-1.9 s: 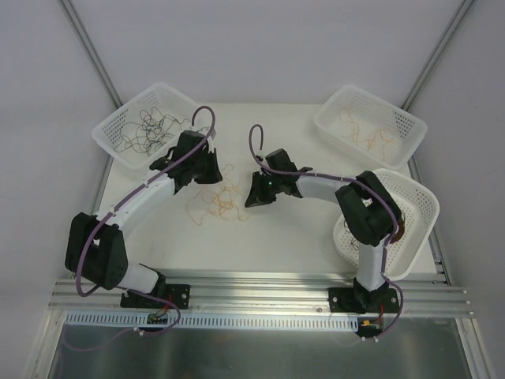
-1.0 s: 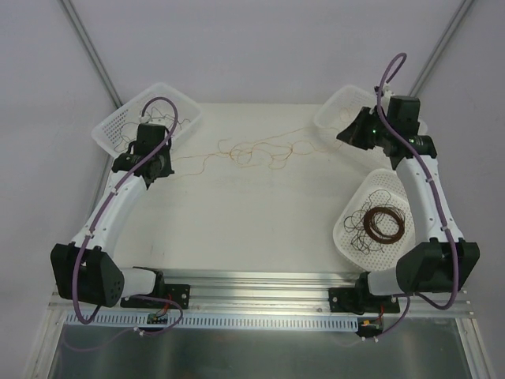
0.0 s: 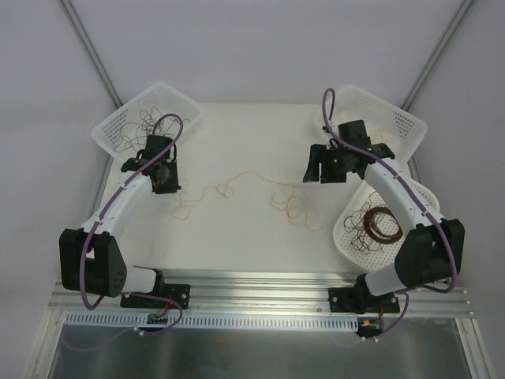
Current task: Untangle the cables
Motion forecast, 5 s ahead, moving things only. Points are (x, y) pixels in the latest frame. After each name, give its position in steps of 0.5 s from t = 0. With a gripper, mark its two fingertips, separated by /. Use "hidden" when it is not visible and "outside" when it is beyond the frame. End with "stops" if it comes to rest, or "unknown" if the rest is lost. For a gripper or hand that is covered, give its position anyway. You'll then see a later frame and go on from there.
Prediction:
thin orange cable: (290, 205) (288, 210) (286, 212) (291, 190) (303, 133) (296, 165) (296, 181) (293, 162) (282, 150) (276, 147) (273, 150)
thin orange cable: (229, 191) (223, 192) (221, 193) (223, 189) (228, 178) (229, 189) (229, 193) (231, 191) stops
thin orange cable: (199, 198) (199, 199) (198, 200) (197, 201) (196, 201) (197, 204) (197, 206) (200, 206) (203, 206) (205, 206) (208, 205)
robot's left gripper: (173, 191)/(174, 190) (173, 191)/(175, 191) (175, 196)/(176, 196) (175, 199)/(176, 199) (176, 202)/(177, 202) (176, 203)/(177, 203) (181, 201)/(184, 200) (216, 178)/(238, 183) (257, 170)/(276, 179) (269, 171)/(285, 177) (273, 175)/(285, 177)
robot's right gripper: (305, 180)/(321, 181) (280, 196)/(295, 192) (264, 208)/(277, 202) (270, 195)/(270, 195) (320, 94)/(320, 94) (308, 121)/(308, 121) (300, 165)/(300, 165) (296, 122)/(296, 122) (280, 115)/(280, 115) (272, 112)/(272, 112) (266, 115)/(266, 115)

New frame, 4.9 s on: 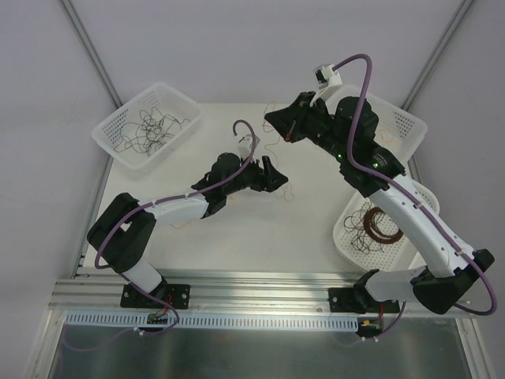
thin orange cable: (273, 150) (275, 148) (283, 142) (289, 145) (285, 153) (274, 149) (333, 141) (370, 113) (376, 97) (363, 133) (364, 133)
thin orange cable: (232, 191) (239, 191) (241, 191) (235, 192) (225, 193) (212, 197) (208, 198) (210, 198) (214, 199) (219, 199) (229, 193)
thin orange cable: (206, 206) (219, 201) (224, 198) (219, 199) (212, 199) (205, 201) (202, 202) (203, 202) (207, 204) (211, 205) (222, 198)
robot's left gripper: (273, 175)/(287, 177) (272, 183)/(273, 183) (236, 195)/(237, 195) (225, 192)/(225, 192) (227, 191)/(228, 191) (180, 179)/(181, 179) (156, 175)/(157, 175) (182, 181)/(183, 181) (202, 196)/(203, 196) (211, 194)/(212, 194) (229, 176)/(229, 176)
robot's right gripper: (267, 114)/(267, 114) (272, 115)/(272, 115) (334, 97)/(334, 97) (367, 91)/(367, 91) (339, 114)/(339, 114) (371, 120)/(371, 120) (394, 113)/(394, 113) (398, 72)/(398, 72) (420, 32)/(420, 32) (375, 100)/(392, 110) (287, 147)/(304, 147)

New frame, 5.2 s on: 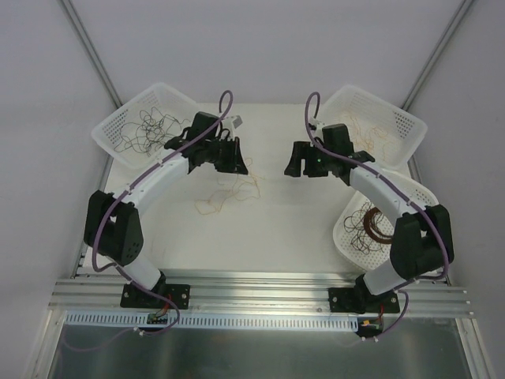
thin orange cable: (234, 189) (241, 193) (246, 196) (244, 196) (241, 196) (241, 196) (240, 197) (241, 197) (240, 194) (245, 188) (254, 167)
thin orange cable: (227, 194) (234, 197) (239, 199) (237, 199) (235, 200) (235, 200) (234, 201) (235, 201) (232, 199) (235, 195) (248, 176)
robot's left gripper: (247, 172)/(248, 172) (250, 185)/(270, 191) (227, 192)/(248, 199) (222, 196)/(243, 199) (223, 196)/(244, 200) (223, 200)/(244, 203) (225, 200)/(245, 204) (226, 202)/(246, 205) (229, 199)/(248, 202) (235, 191)/(252, 195) (222, 181)/(241, 187)
robot's right gripper: (286, 171)/(303, 171) (300, 165)/(320, 163) (279, 184)/(297, 180) (263, 185)/(273, 181) (268, 192)/(275, 187) (264, 192)/(270, 187) (260, 189)/(267, 184) (257, 186)/(263, 182) (253, 186)/(253, 186) (253, 181)/(253, 181) (259, 117)/(259, 117)

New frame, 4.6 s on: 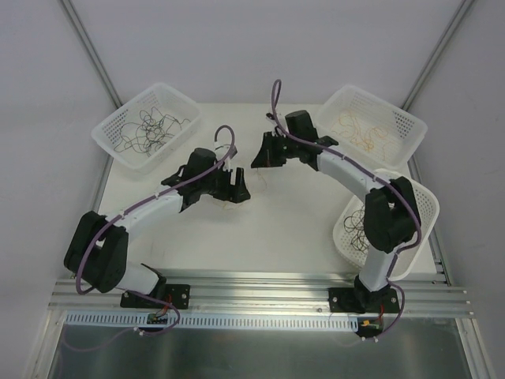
thin orange cable: (246, 186) (257, 160) (263, 156) (262, 157) (262, 150) (264, 143) (260, 150) (258, 161) (262, 173) (267, 180) (269, 183)
thin orange cable: (236, 194) (253, 169) (261, 167) (261, 169) (244, 176) (226, 184) (217, 193) (216, 194) (217, 198) (219, 203) (219, 206)
robot's left gripper: (233, 191)/(250, 196) (221, 179)/(241, 186) (232, 174)/(250, 182) (248, 176)/(260, 180) (231, 183)/(234, 182) (199, 194)/(203, 192) (181, 199)/(187, 196) (169, 201)/(194, 191) (164, 198)/(190, 192) (194, 177)/(216, 188) (235, 194)/(249, 207)
robot's right gripper: (252, 166)/(252, 166) (264, 108)/(264, 108) (265, 107)/(265, 107) (262, 113)/(262, 113) (292, 101)/(292, 101) (347, 88)/(347, 88) (354, 90)/(354, 90) (326, 103)/(326, 103) (321, 112)/(321, 112) (306, 124)/(306, 124) (299, 132)/(299, 132)

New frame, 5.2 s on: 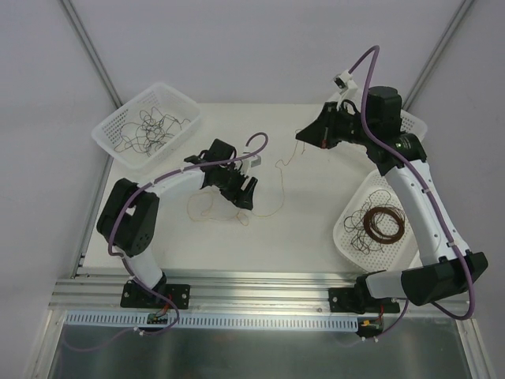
thin orange cable: (269, 185) (269, 186) (268, 187) (262, 189) (259, 188) (261, 185) (262, 184) (262, 184) (263, 185) (271, 186) (292, 174)
thin orange cable: (219, 206) (219, 206) (223, 208) (241, 200) (253, 190) (255, 184) (254, 180) (254, 180) (255, 181) (263, 183) (248, 177)
robot's left gripper: (242, 198)/(253, 207) (245, 201)/(251, 206) (249, 205)/(249, 206) (255, 182)/(256, 183) (256, 166)/(257, 166) (255, 162)/(256, 162) (253, 159)/(254, 159) (252, 159)/(253, 159) (251, 161)/(252, 160) (253, 172)/(254, 172) (214, 149)/(214, 149)
robot's right gripper: (297, 136)/(297, 136) (294, 141)/(294, 141) (292, 144)/(292, 144) (285, 156)/(296, 155) (263, 178)/(270, 177) (257, 187)/(263, 187) (261, 189)/(265, 189) (272, 181)/(278, 180) (273, 184)/(280, 182) (290, 180)/(290, 180) (310, 185)/(310, 185)

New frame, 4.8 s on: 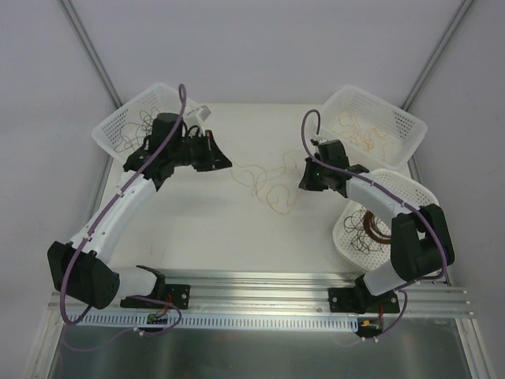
thin orange cable: (277, 186) (321, 150) (362, 109) (365, 119) (367, 130) (369, 136) stops
thin orange cable: (256, 179) (232, 172) (237, 186) (240, 193) (243, 201) (243, 205) (241, 207) (245, 206) (264, 164) (340, 133) (369, 122)
robot's left gripper: (233, 164)/(233, 164) (202, 163)/(203, 163) (227, 207)/(228, 207) (234, 219)/(242, 220) (211, 200)/(236, 206) (166, 194)/(195, 190) (149, 203)/(179, 199) stops
robot's right gripper: (301, 185)/(301, 185) (329, 150)/(329, 150) (389, 87)/(389, 87) (386, 107)/(387, 107) (358, 109)/(383, 113) (268, 185)/(288, 175) (247, 216)/(261, 202) (254, 214)/(254, 214) (288, 149)/(288, 149) (364, 95)/(364, 95) (419, 57)/(419, 57)

